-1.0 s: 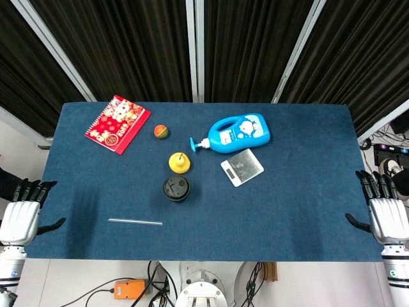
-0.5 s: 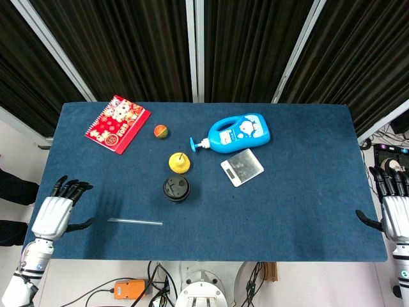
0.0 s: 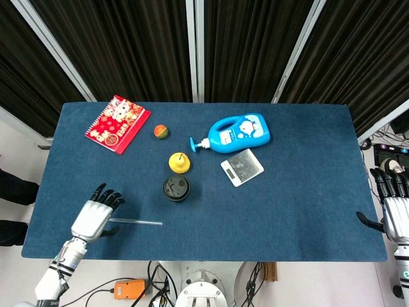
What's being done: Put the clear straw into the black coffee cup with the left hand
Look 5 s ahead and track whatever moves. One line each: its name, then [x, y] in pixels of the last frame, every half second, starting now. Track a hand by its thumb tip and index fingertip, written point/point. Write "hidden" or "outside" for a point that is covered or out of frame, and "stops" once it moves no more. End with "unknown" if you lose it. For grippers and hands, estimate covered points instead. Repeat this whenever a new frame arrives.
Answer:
clear straw: [135, 221] [135, 221] [135, 222] [134, 222] [131, 213] [139, 185] [161, 163] [185, 162] [186, 163] [182, 167] [182, 174]
left robot hand: [119, 227]/[124, 201] [135, 231]/[143, 210] [142, 227]/[148, 211] [140, 226]/[147, 212] [137, 215]/[140, 202] [139, 185]/[140, 176] [160, 160]/[154, 150] [185, 160]/[182, 151] [187, 161]/[185, 152] [184, 164]/[181, 155] [183, 170]/[183, 159]
right robot hand: [357, 212]/[371, 169] [357, 213]/[370, 170] [357, 213]/[372, 170] [357, 213]/[371, 171] [357, 215]/[370, 172] [350, 222]/[357, 178] [339, 228]/[341, 186] [340, 228]/[344, 187] stops

